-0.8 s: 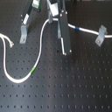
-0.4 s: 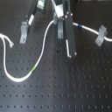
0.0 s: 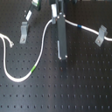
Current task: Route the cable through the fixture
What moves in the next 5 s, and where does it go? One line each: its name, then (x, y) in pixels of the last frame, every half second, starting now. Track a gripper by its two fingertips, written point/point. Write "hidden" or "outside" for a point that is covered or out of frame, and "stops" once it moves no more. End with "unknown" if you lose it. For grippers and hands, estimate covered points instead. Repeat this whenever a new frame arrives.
white cable with colored bands: (43, 43) (41, 43) (39, 42) (38, 41) (38, 40) (39, 40) (41, 40) (40, 39) (40, 39) (40, 39) (40, 39)
robot gripper: (54, 24)/(54, 20) (52, 23)/(52, 20) (50, 22)/(50, 19) (50, 21)/(49, 17) (49, 18)/(49, 15) (51, 17)/(51, 13) (54, 17)/(53, 13) (53, 16)/(52, 13) (51, 16)/(52, 13) (52, 17)/(52, 13) (52, 17)/(52, 14)

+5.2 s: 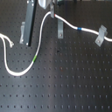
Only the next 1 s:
robot gripper: (53, 18)/(53, 14) (52, 19)/(52, 15) (53, 21)/(53, 18)

